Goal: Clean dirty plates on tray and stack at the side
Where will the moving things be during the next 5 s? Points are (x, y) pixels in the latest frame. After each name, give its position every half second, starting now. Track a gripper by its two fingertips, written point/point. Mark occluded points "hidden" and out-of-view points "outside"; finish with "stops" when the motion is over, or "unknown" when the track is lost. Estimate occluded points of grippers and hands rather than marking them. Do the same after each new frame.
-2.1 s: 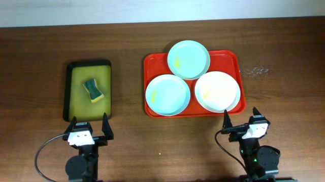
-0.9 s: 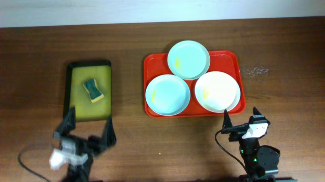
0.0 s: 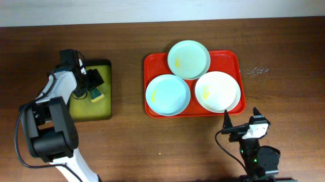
green and yellow sponge: (93, 90) (91, 87) (89, 82) (109, 94) (141, 95) (168, 96) (168, 96) (167, 96) (164, 95) (153, 89) (157, 98)
robot's left gripper: (86, 91)/(103, 81) (94, 92)/(94, 92) (88, 84)/(88, 84) (104, 69)/(104, 69) (166, 92)/(176, 93) (118, 72)/(143, 68) (119, 73)/(144, 68) (155, 89)/(164, 89) (166, 95)/(166, 95) (157, 83)/(157, 83) (153, 98)/(153, 98)
robot's right gripper: (226, 111)/(252, 108) (226, 111)/(252, 108) (226, 111)/(252, 108) (226, 111)/(252, 108) (226, 111)/(252, 108) (221, 68)/(237, 67) (183, 90)/(191, 89) (186, 93)/(186, 93) stops

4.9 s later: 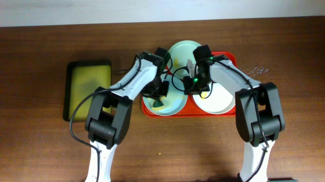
green and yellow sponge: (158, 100) (152, 88) (156, 95) (158, 95) (151, 91) (126, 80) (92, 79) (84, 80) (84, 80) (89, 78) (90, 77)
light blue plate: (165, 95) (164, 89) (164, 93) (164, 92) (163, 92) (167, 84) (168, 67) (163, 67) (196, 68) (205, 68) (206, 66)
robot's left gripper: (159, 98)/(159, 98) (155, 85)/(155, 85) (168, 96)/(168, 96) (158, 91)/(158, 91) (156, 96)/(156, 96) (139, 72)/(139, 72) (81, 77)/(81, 77) (81, 77)/(81, 77) (81, 77)/(81, 77) (87, 74)/(87, 74) (87, 74)/(87, 74)
robot's right gripper: (186, 94)/(186, 94) (185, 93)/(185, 93) (185, 93)/(185, 93) (184, 92)/(184, 92) (185, 92)/(185, 92) (185, 88)/(186, 88) (173, 54)/(173, 54) (182, 47)/(182, 47) (253, 59)/(253, 59) (228, 59)/(239, 61) (223, 72)/(225, 72)

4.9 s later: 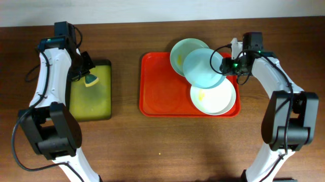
green and yellow sponge: (90, 77) (90, 77) (90, 77) (90, 77) (90, 77) (90, 78) (91, 79) (92, 80) (94, 82) (119, 77) (149, 77)
light blue plate: (205, 68) (209, 61) (273, 63) (264, 73) stops
pale green plate: (191, 58) (191, 58) (191, 58) (191, 58) (191, 58) (186, 64) (176, 75) (166, 86) (163, 88) (163, 87) (163, 85)
robot's left gripper: (87, 74)/(87, 74) (87, 74)/(87, 74) (87, 73)/(87, 73) (87, 73)/(87, 73) (87, 73)/(87, 73) (87, 73)/(87, 73) (87, 73)/(87, 73) (86, 70)/(86, 70) (92, 85)/(92, 85) (125, 72)/(125, 72) (149, 74)/(149, 74)
robot's right gripper: (220, 69)/(230, 69) (229, 63)/(229, 63) (298, 73)/(298, 73) (282, 67)/(298, 81) (214, 45)/(235, 50) (205, 62)/(216, 65) (183, 82)/(183, 82) (183, 87)/(184, 87) (182, 87)/(184, 87) (178, 80)/(183, 79) (184, 86)/(184, 86)

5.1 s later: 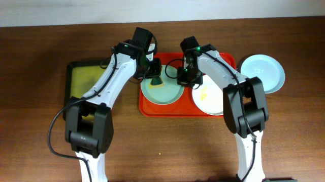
green and yellow sponge: (156, 78) (153, 82) (163, 90) (148, 82) (156, 80) (126, 71) (104, 71) (101, 72) (101, 72) stops
pale green plate: (162, 84) (162, 84) (162, 84) (161, 83) (161, 84) (170, 78) (172, 61) (203, 61) (243, 66) (273, 70) (262, 72)
robot's left gripper: (156, 74)/(156, 74) (151, 79)/(151, 79) (163, 89)/(163, 89) (144, 83)/(144, 83) (154, 76)/(154, 76) (135, 65)/(135, 65) (97, 67)/(97, 67) stops
robot's right gripper: (184, 86)/(184, 86) (184, 86)/(184, 86) (183, 86)/(184, 86) (182, 85)/(182, 85) (182, 85)/(183, 85) (187, 80)/(187, 80) (176, 44)/(176, 44) (172, 46)/(172, 46) (236, 44)/(236, 44) (287, 81)/(287, 81) (258, 49)/(282, 60)

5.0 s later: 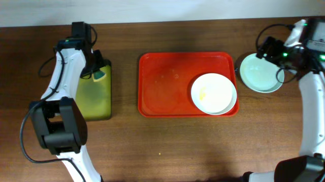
green and yellow sponge: (99, 73) (93, 87) (93, 87) (93, 87) (93, 87) (94, 87) (96, 80) (115, 80) (146, 89) (154, 95) (159, 94)
white plate: (214, 94) (214, 94) (214, 94) (210, 92) (205, 90) (196, 89) (183, 88) (172, 88) (162, 91) stops
robot's left gripper: (96, 69)/(96, 69) (91, 85)/(91, 85) (91, 85)/(91, 85) (91, 85)/(91, 85) (91, 85)/(91, 85) (91, 85)/(91, 85) (95, 86)/(95, 86) (133, 70)/(133, 70) (155, 84)/(155, 84) (156, 88)/(156, 88) (143, 86)/(143, 86)
robot's right gripper: (258, 49)/(282, 60) (229, 83)/(249, 93) (226, 100)/(235, 106) (228, 90)/(238, 92) (224, 91)/(232, 93) (222, 93)/(224, 94) (200, 89)/(200, 89) (186, 90)/(186, 90) (181, 91)/(181, 91) stops

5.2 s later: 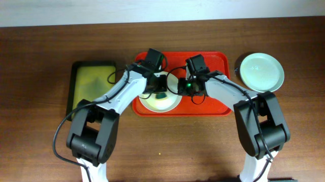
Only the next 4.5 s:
green and yellow sponge: (161, 92) (150, 96) (125, 89) (101, 83) (100, 86) (99, 88) stops
white plate: (160, 92) (160, 92) (160, 92) (160, 92) (166, 77) (172, 63) (192, 57) (240, 61) (267, 66) (262, 72)
robot's left gripper: (159, 88)/(159, 88) (146, 91)/(146, 91) (142, 91)/(142, 91) (100, 80)/(100, 80) (97, 89)/(102, 86) (75, 75)/(95, 61) stops
robot's right gripper: (182, 91)/(182, 91) (182, 91)/(182, 91) (182, 91)/(182, 91) (182, 91)/(182, 91) (183, 91)/(183, 91) (185, 50)/(185, 50) (174, 53)/(174, 53) (270, 59)/(270, 59) (283, 75)/(288, 79) (255, 72)/(278, 84)

